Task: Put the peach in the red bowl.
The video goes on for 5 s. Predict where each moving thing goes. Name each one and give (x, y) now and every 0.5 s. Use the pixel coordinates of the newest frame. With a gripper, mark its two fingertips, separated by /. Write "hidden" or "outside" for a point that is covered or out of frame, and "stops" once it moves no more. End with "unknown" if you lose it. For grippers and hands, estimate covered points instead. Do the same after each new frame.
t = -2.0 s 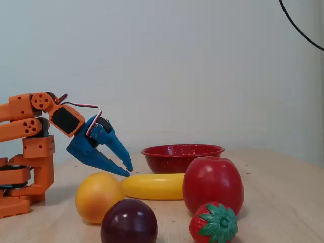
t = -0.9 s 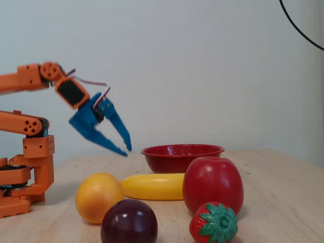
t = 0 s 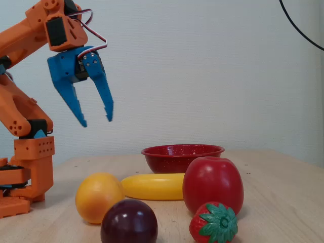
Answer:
blue robot gripper: (86, 126)/(110, 120) (56, 148)/(127, 121) (49, 170)/(128, 140) (60, 193)/(140, 159) (61, 203)/(142, 173) (67, 210)/(147, 179) (73, 217)/(153, 185) (76, 221)/(155, 189) (76, 221)/(150, 194) (76, 221)/(140, 205) (79, 217)/(136, 203)

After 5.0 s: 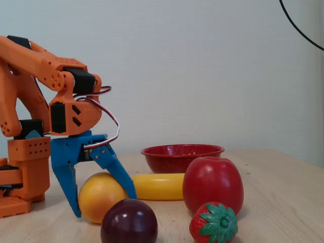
yellow-orange peach: (103, 198) (103, 198) (102, 155) (168, 88) (186, 94) (179, 134) (184, 154) (192, 157) stops
blue robot gripper: (79, 217)/(136, 203) (78, 216)/(135, 203) (78, 172)/(136, 164) (155, 111)/(197, 80) (179, 113)/(207, 88) (169, 147)/(198, 135) (167, 157)/(198, 144) (165, 125)/(180, 116) (147, 115)/(151, 110) (141, 154)/(144, 148) (132, 173)/(135, 167)

